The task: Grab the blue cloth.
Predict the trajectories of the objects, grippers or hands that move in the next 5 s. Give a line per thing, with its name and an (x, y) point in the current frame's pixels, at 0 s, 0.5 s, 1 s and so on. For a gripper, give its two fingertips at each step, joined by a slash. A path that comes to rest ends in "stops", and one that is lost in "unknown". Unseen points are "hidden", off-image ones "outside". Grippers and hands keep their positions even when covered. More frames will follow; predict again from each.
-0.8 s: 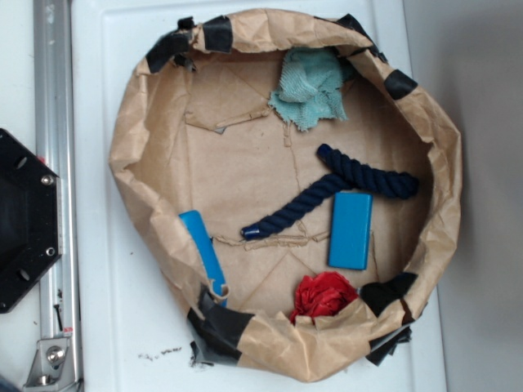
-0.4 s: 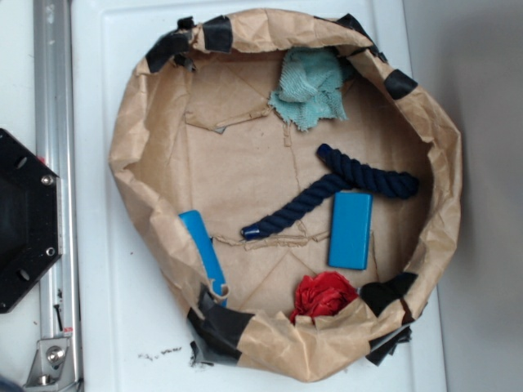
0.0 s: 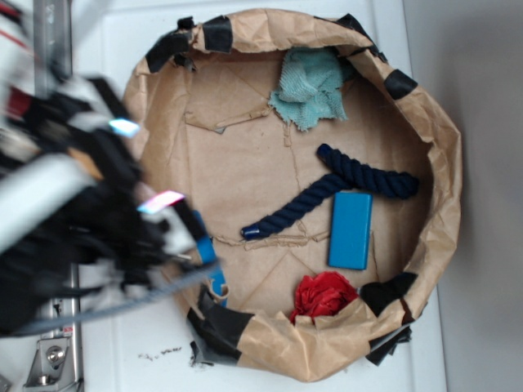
light blue cloth: (310, 87) (310, 87) (310, 85) (316, 81) (320, 81) (322, 87) (314, 123) (303, 156) (293, 143) (284, 130) (271, 137)
blue rectangular block: (351, 230) (351, 230) (351, 230) (348, 234) (346, 237) (344, 239) (341, 245) (338, 251) stops
black robot gripper: (125, 127)/(162, 201) (250, 132)/(295, 184) (260, 88)/(306, 135) (296, 83)/(339, 127) (311, 92)/(334, 116) (312, 109)/(322, 120) (305, 143)/(315, 154) (300, 171)/(311, 182) (277, 155)/(288, 167) (258, 133)/(268, 146) (266, 115)/(273, 154)

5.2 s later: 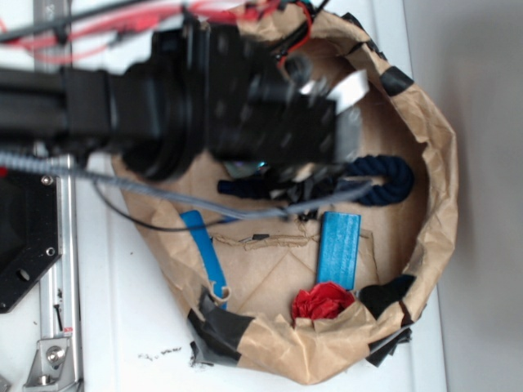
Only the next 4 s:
light blue cloth: (266, 141) (264, 143) (263, 144) (263, 144) (263, 144) (263, 144) (261, 148) (258, 154) (253, 181)
black robot gripper: (271, 109)/(278, 161) (264, 79)/(268, 141) (286, 106)/(286, 196) (282, 104)/(281, 184) (278, 102)/(276, 172) (279, 106)/(276, 165) (274, 122)/(271, 153) (274, 139)/(273, 153) (278, 158)/(278, 172)

